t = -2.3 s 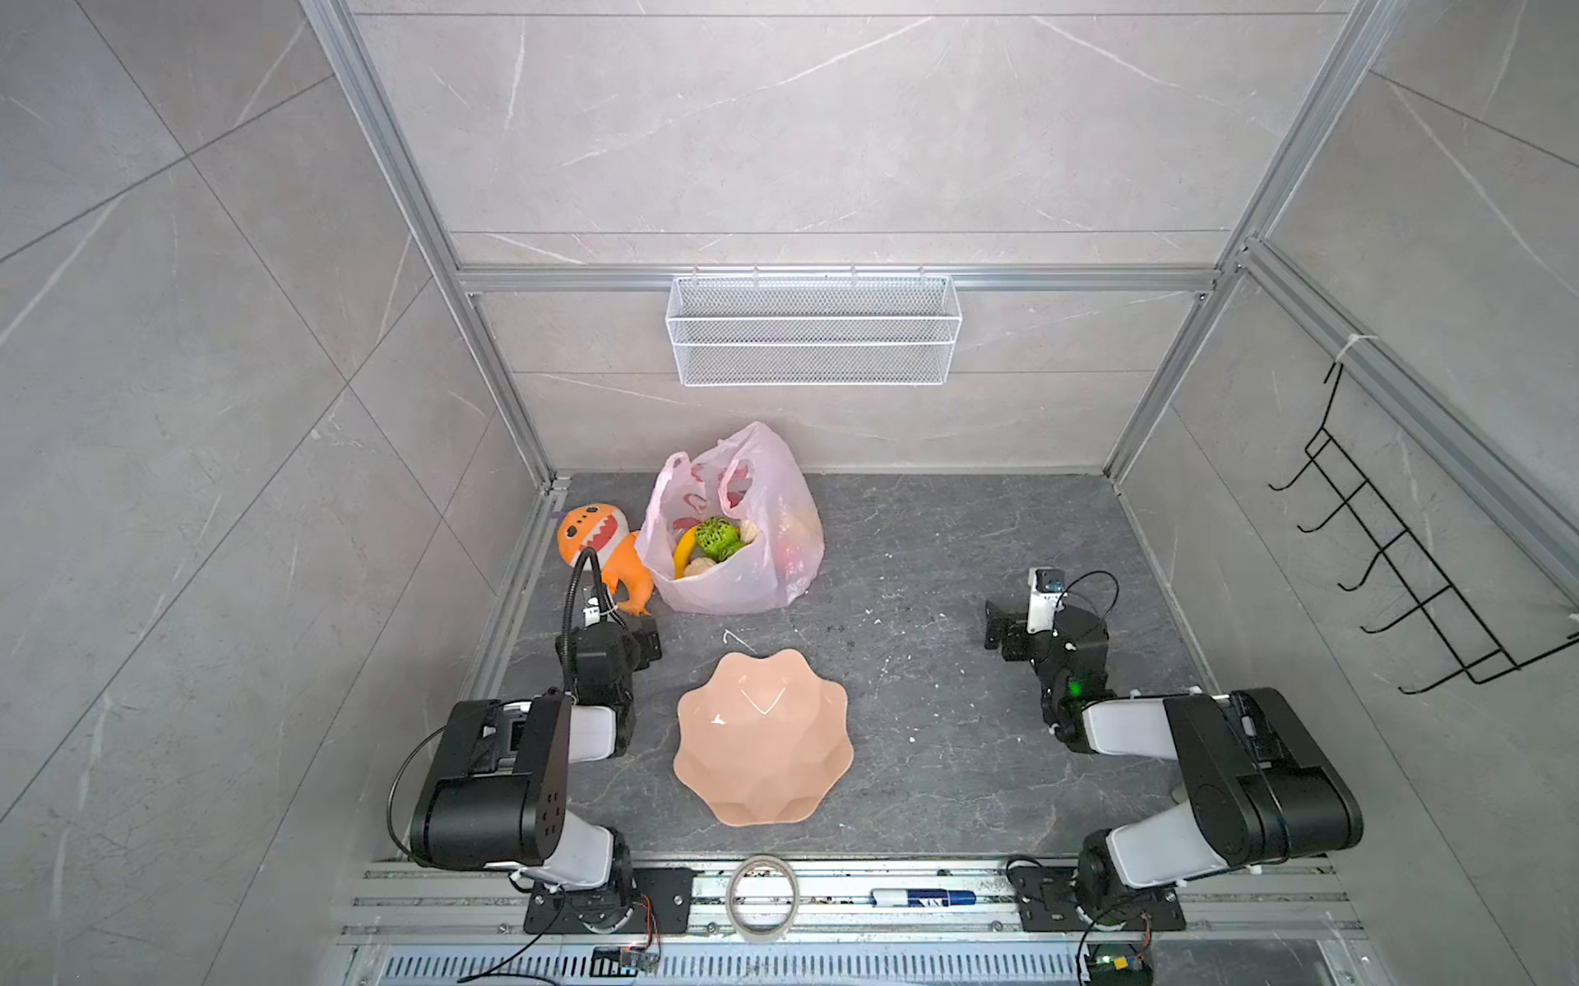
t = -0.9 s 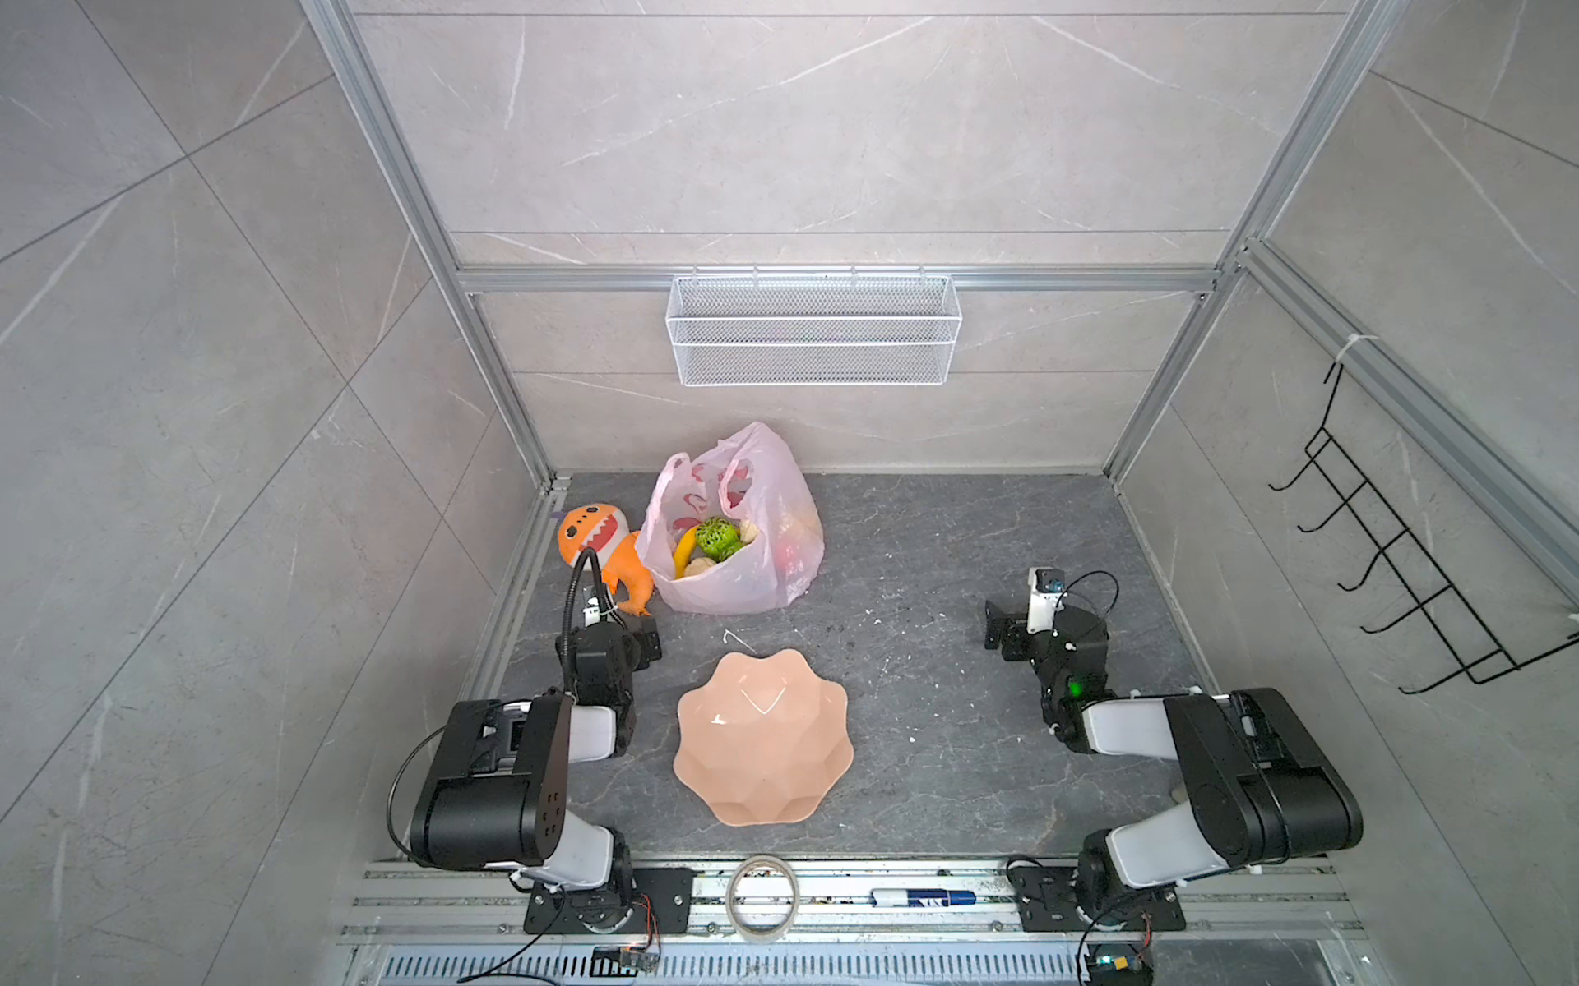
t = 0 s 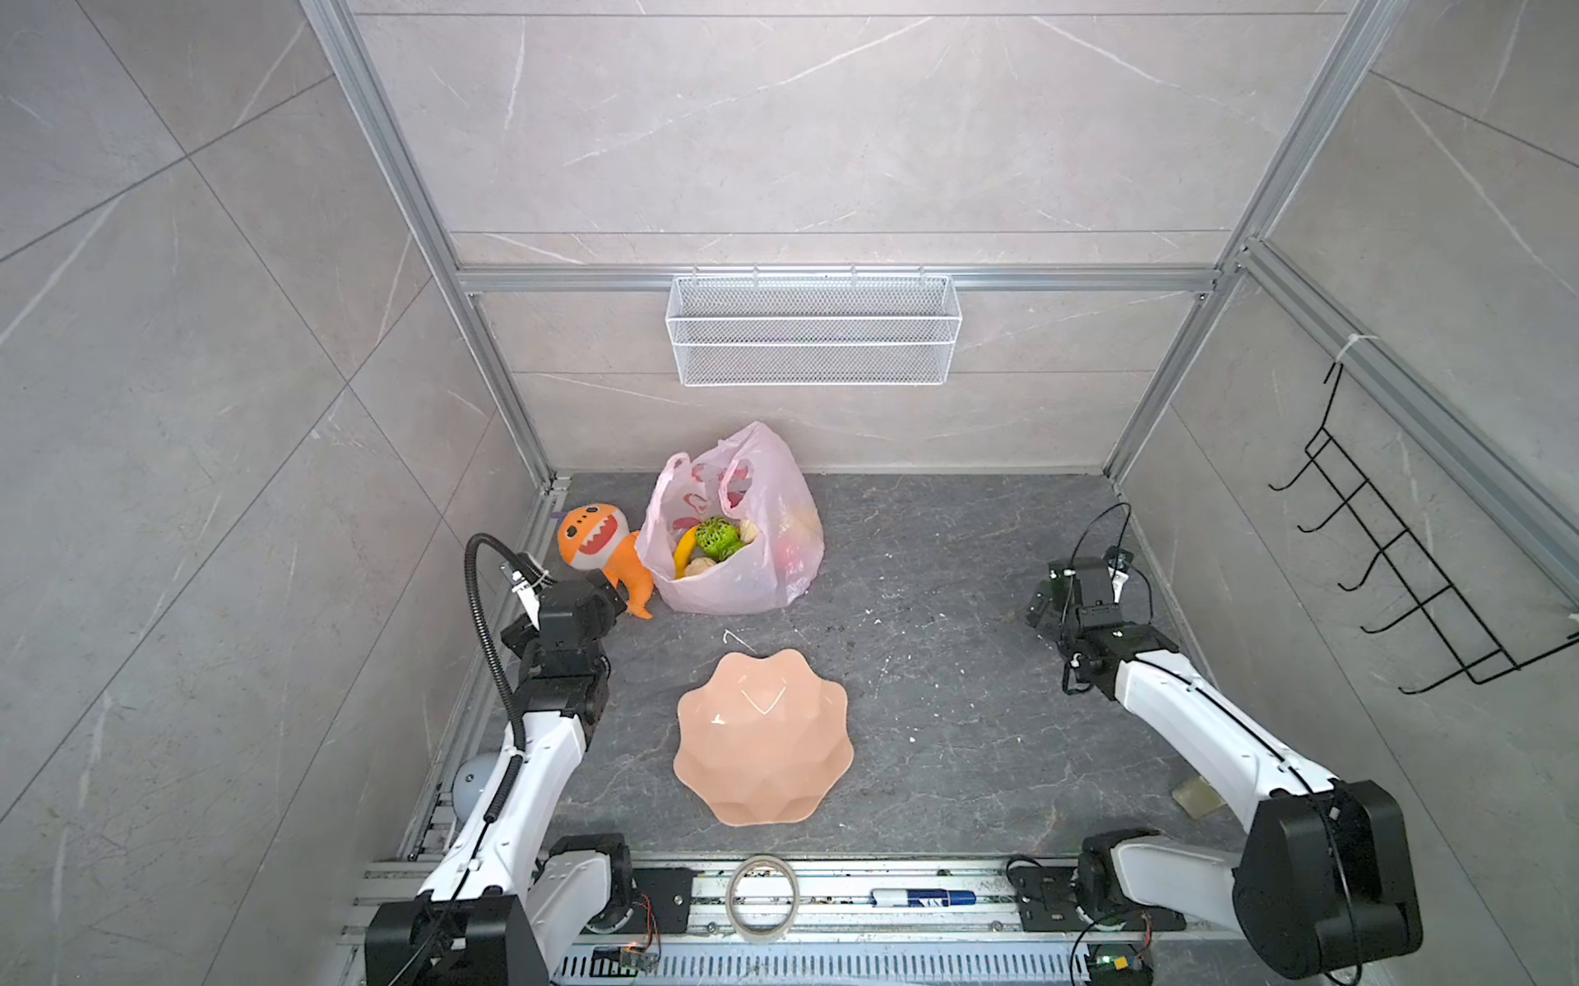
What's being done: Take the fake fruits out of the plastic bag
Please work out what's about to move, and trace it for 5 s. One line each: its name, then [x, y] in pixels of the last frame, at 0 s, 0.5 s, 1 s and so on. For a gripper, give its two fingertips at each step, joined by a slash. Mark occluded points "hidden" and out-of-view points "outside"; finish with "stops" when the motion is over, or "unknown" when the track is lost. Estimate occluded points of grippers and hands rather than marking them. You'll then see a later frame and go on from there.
peach scalloped bowl: [762, 735] [762, 735] [762, 735] [762, 735] [760, 736] [769, 716] [829, 653] [915, 579] [946, 553] [966, 548] [978, 555]
robot's left gripper: [529, 616]/[589, 577] [567, 632]/[630, 596] [605, 650]/[671, 624] [619, 661]/[684, 643] [622, 660]/[678, 644] [621, 659]/[677, 644] [624, 658]/[680, 642] [638, 647]/[694, 632] [654, 637]/[710, 624] [669, 624]/[725, 615] [700, 564]/[755, 561]
robot's right gripper: [1048, 601]/[1109, 630] [955, 616]/[1018, 625] [883, 679]/[922, 671] [823, 712]/[855, 701] [811, 716]/[835, 708] [810, 697]/[811, 697] [901, 638]/[902, 638] [976, 590]/[977, 590] [1009, 572]/[1010, 572] [1013, 578]/[1022, 584] [1015, 592]/[1046, 611]

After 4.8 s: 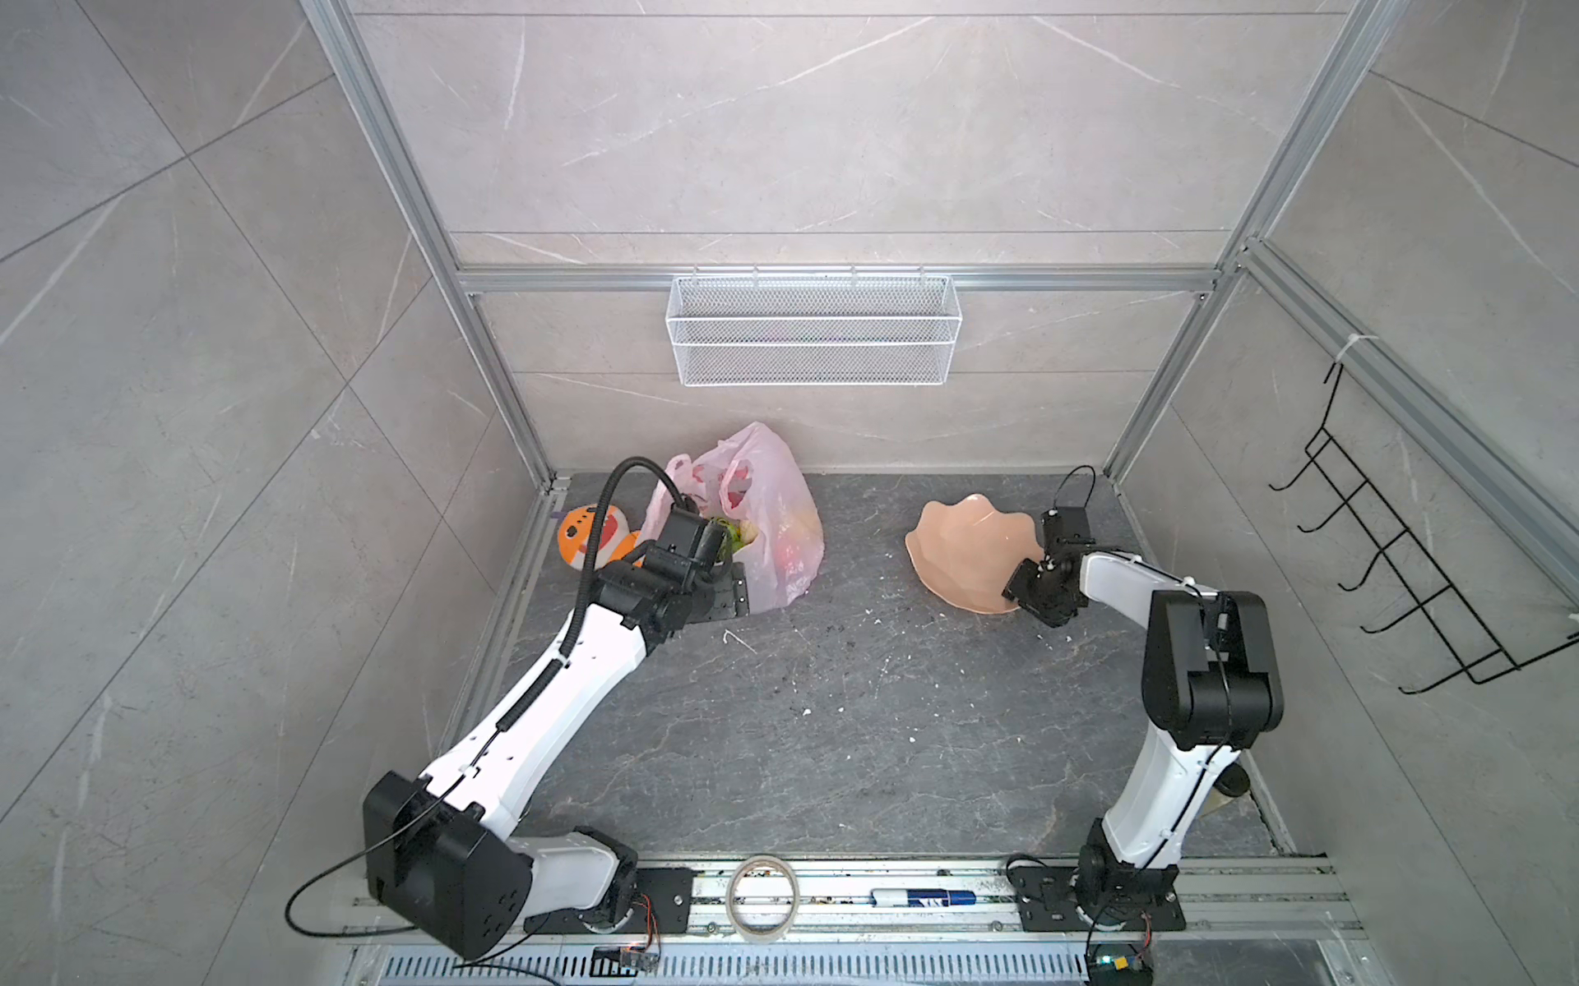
pink plastic bag: [733, 523] [733, 523] [733, 523] [730, 527] [745, 556] [789, 612] [803, 627] [799, 629] [799, 630] [796, 651] [795, 675]
bumpy green fruit: [718, 537] hidden hidden hidden hidden [772, 624] hidden [777, 626] [779, 626] hidden hidden
pale cream pear: [747, 530] hidden hidden hidden hidden [814, 601] hidden [819, 611] [819, 611] hidden hidden
robot's left gripper: [683, 596]/[739, 590] [720, 531]/[773, 532] [746, 522]/[780, 524] [776, 538]/[777, 538] [840, 613]/[841, 613] [893, 645]/[910, 648] [801, 554]/[880, 569] [692, 550]/[762, 565] [729, 594]/[744, 597] [735, 669]/[739, 669] [744, 699]/[746, 699]
robot's right gripper: [1008, 595]/[1034, 612] [1024, 583]/[1056, 604] [1025, 583]/[1058, 603] [1018, 587]/[1050, 606] [1014, 586]/[1046, 605] [1014, 584]/[1046, 603] [978, 583]/[1011, 597] [955, 595]/[989, 605] [927, 602]/[960, 608] [809, 640]/[831, 633] [800, 710]/[819, 704]

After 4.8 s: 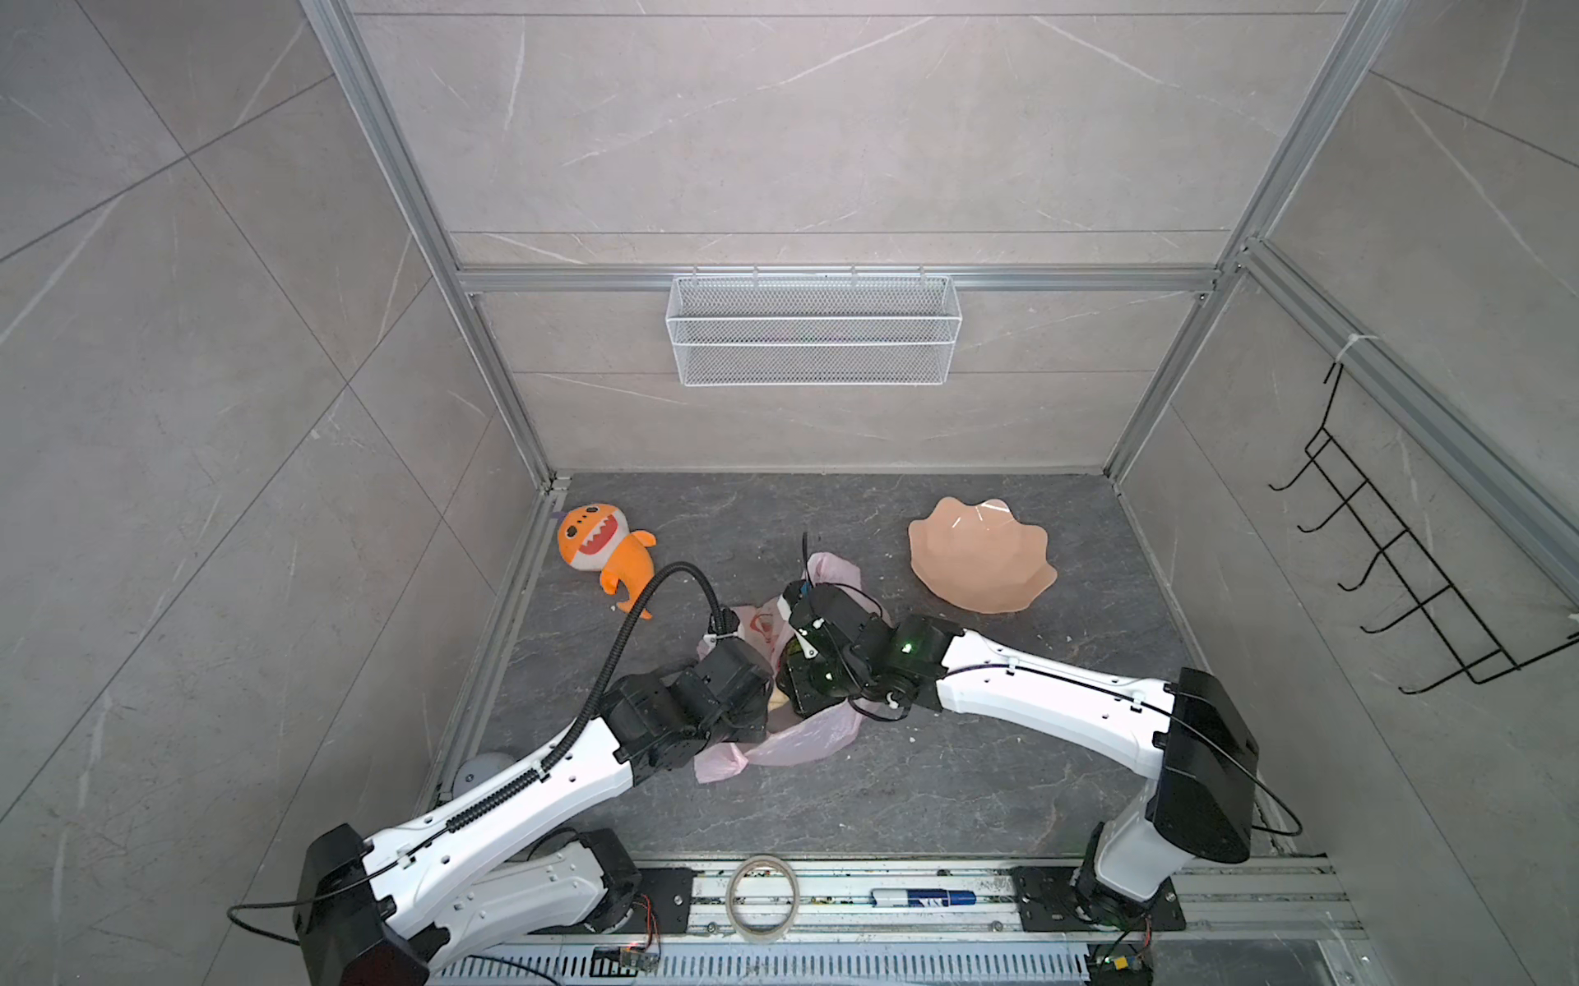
peach scalloped bowl: [982, 555] [982, 555] [982, 555] [982, 555] [982, 555] [982, 555] [982, 555] [982, 555] [982, 555] [987, 557] [1008, 576]
pale cream pear: hidden [814, 626] hidden hidden hidden [794, 601] stops
robot's right gripper: [778, 684]/[797, 677] [841, 749]/[860, 743] [866, 740]/[885, 734] [875, 705]/[894, 702] [853, 653]/[873, 650] [885, 644]/[913, 640] [906, 612]/[943, 602] [898, 580]/[929, 567] [911, 571]/[927, 563] [922, 574]/[927, 571] [946, 585]/[947, 584]

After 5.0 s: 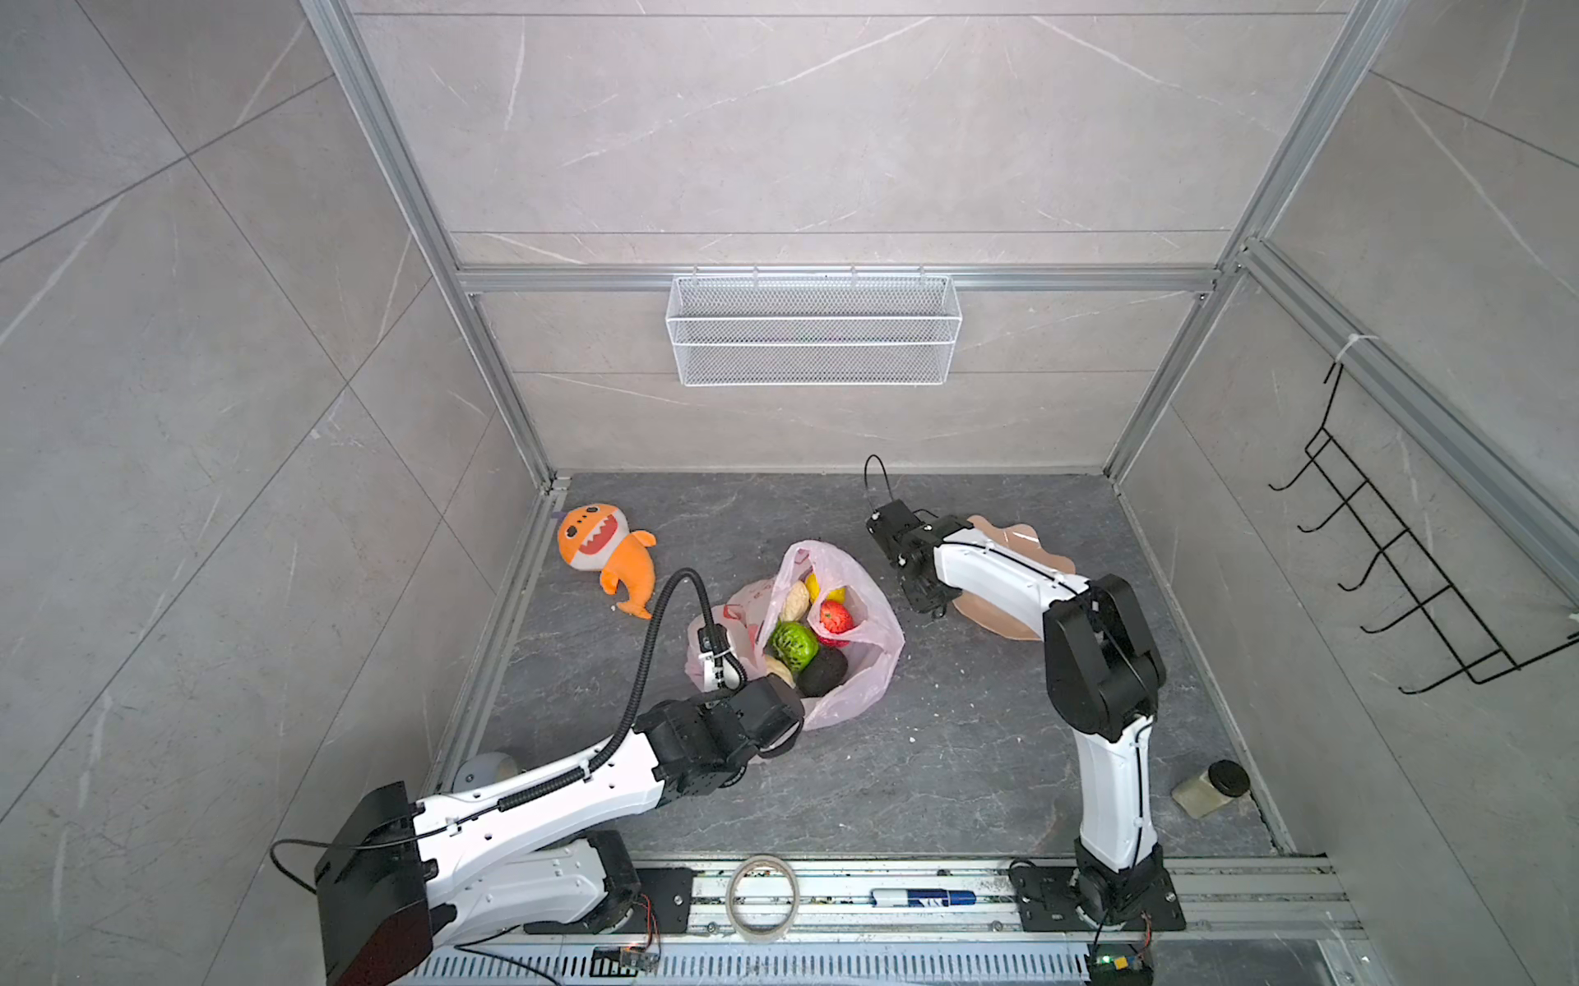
peach scalloped bowl: [1009, 577] [1009, 625] [1003, 641] stops
robot's right gripper: [947, 588]/[948, 588] [934, 659]/[943, 655] [933, 640]/[961, 633] [830, 651]/[852, 641] [772, 677]/[793, 668] [779, 674]/[800, 665] [774, 659]/[804, 648] [767, 651]/[801, 641] stops

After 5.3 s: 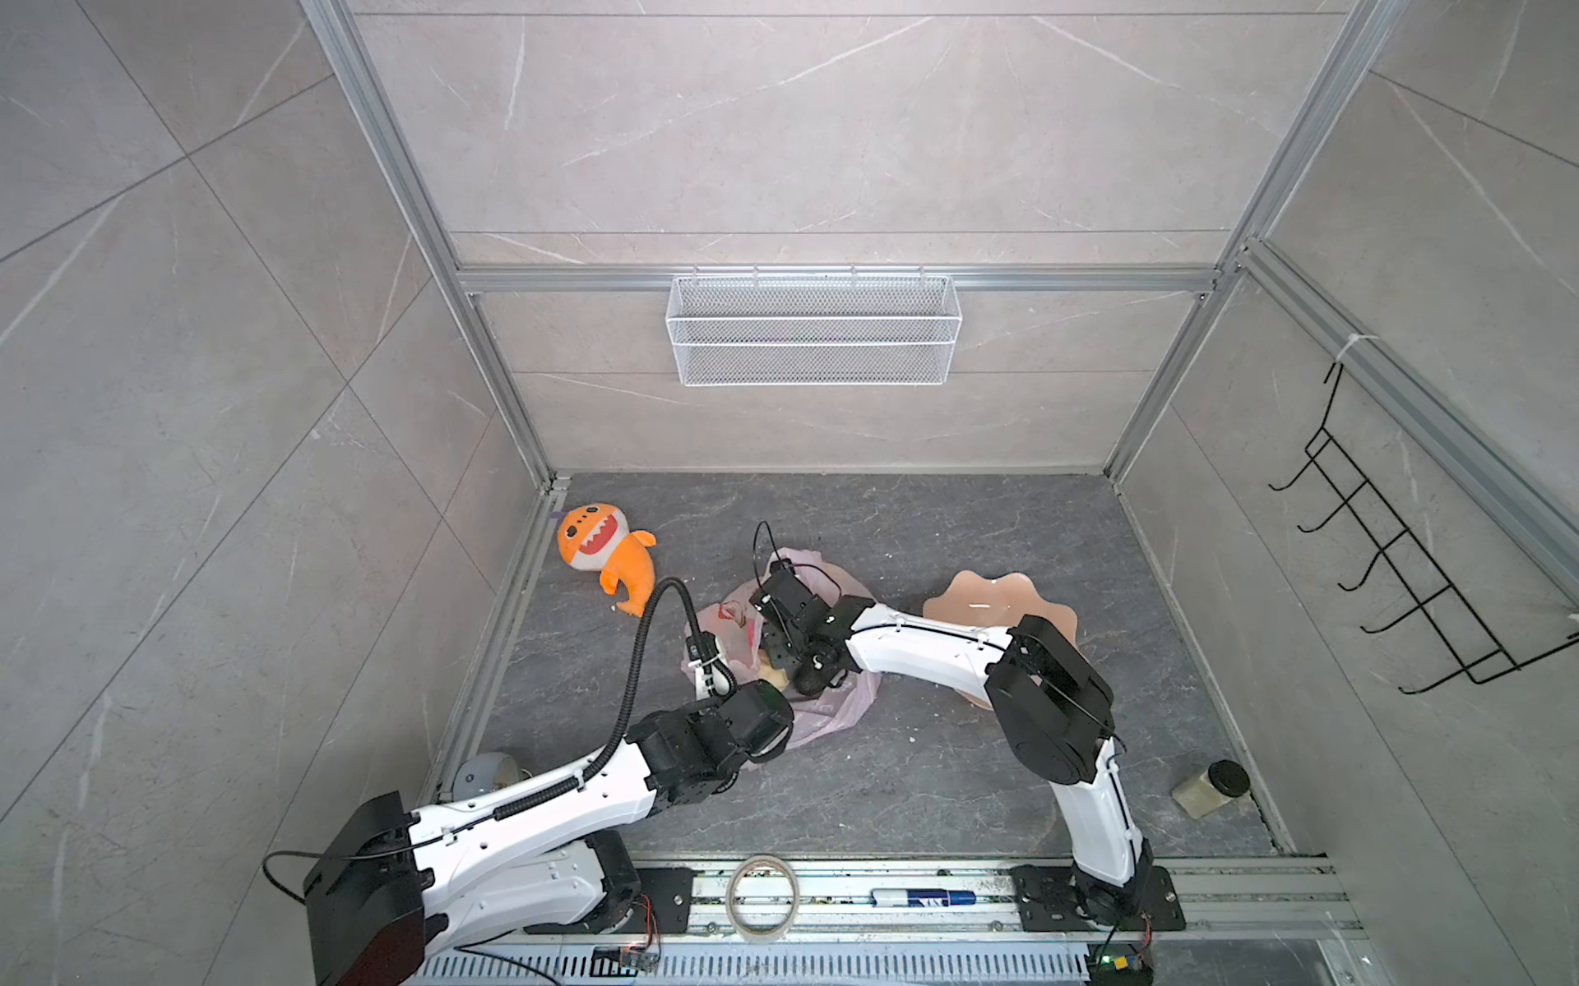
bumpy green fruit: hidden hidden hidden hidden [765, 614] [777, 622] [833, 603] [901, 577] hidden hidden hidden
robot's right gripper: [771, 641]/[799, 633] [773, 644]/[798, 635] [762, 644]/[797, 631] [762, 635]/[782, 627] [764, 629]/[784, 620] [781, 635]/[801, 626] [799, 629]/[820, 619] [899, 588]/[922, 584] [966, 621]/[989, 621] stops

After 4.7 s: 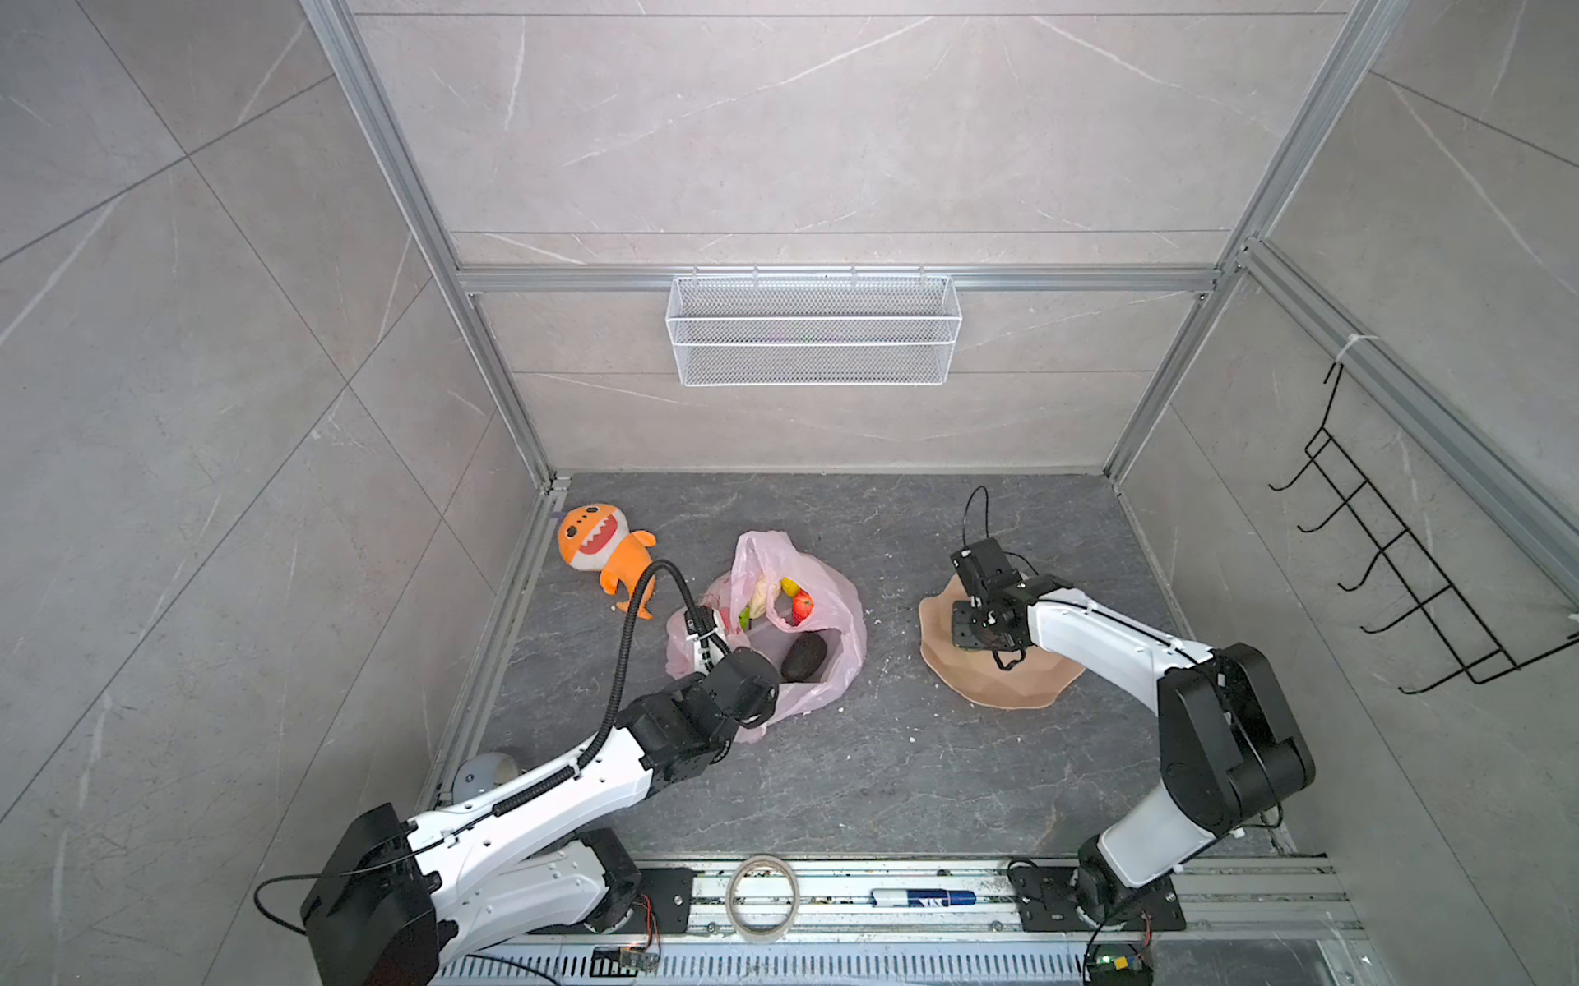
dark avocado: [804, 656] [804, 656] [804, 656] [803, 657] hidden hidden hidden hidden hidden hidden [770, 675]
robot's left gripper: [743, 669]/[744, 669] [740, 671]/[741, 670] [739, 670]/[740, 670] [722, 685]/[723, 684] [714, 702]/[715, 702] stops
robot's right gripper: [966, 631]/[988, 633] [964, 630]/[989, 631] [970, 620]/[1004, 623] [876, 623]/[909, 613] [764, 665]/[791, 653] [741, 678]/[773, 660] [738, 686]/[775, 665] [733, 684]/[769, 664] [728, 678]/[763, 659] [728, 675]/[757, 659] [741, 679]/[768, 663]

